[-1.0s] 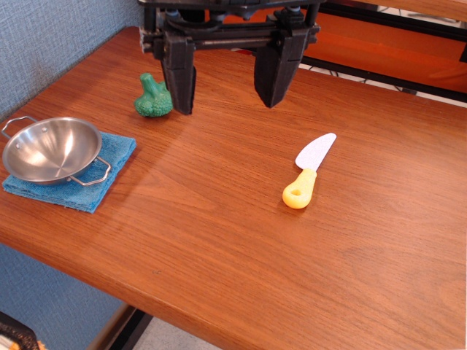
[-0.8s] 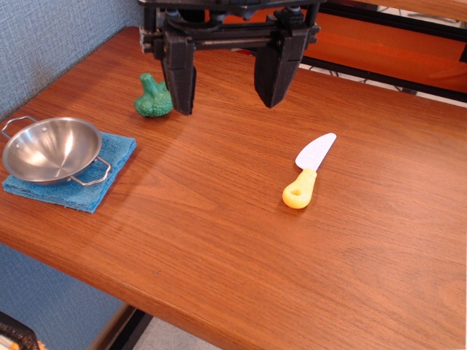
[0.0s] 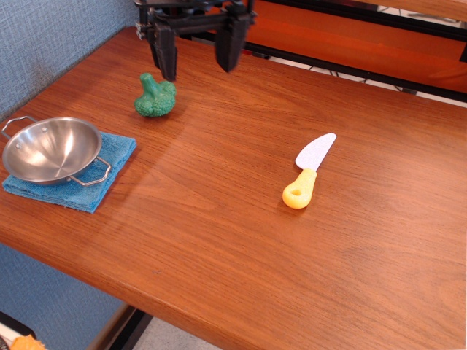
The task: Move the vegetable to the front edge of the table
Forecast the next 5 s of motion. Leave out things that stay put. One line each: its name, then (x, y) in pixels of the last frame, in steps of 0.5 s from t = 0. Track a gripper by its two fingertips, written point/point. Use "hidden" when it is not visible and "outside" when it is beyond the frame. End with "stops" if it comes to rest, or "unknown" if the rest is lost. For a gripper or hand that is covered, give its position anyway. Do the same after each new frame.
green toy broccoli: (155, 98) (155, 98) (155, 98) (155, 99) (155, 99) (155, 99) (191, 116) (237, 136) (306, 187) (345, 237) (341, 252)
black robot gripper: (171, 81)/(227, 71) (159, 73)/(204, 61) (150, 79)/(190, 66) (151, 82)/(182, 73) (151, 86)/(174, 79) (151, 90)/(166, 85) (188, 107)/(203, 103) (235, 129)/(252, 125) (304, 179)/(323, 176) (344, 232)/(367, 229) (333, 248)/(364, 245)

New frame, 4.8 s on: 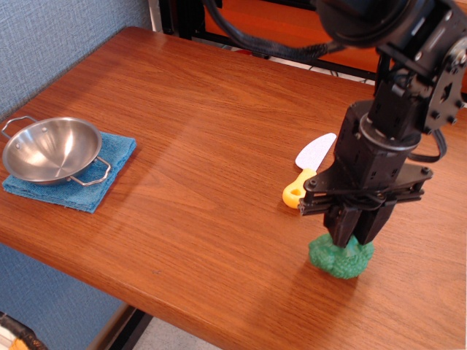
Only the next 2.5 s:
black robot gripper: (340, 246)/(363, 244) (323, 252)/(366, 247) (301, 202)/(358, 198) (240, 139)/(303, 147) (167, 117)/(226, 128) (111, 107)/(166, 118)

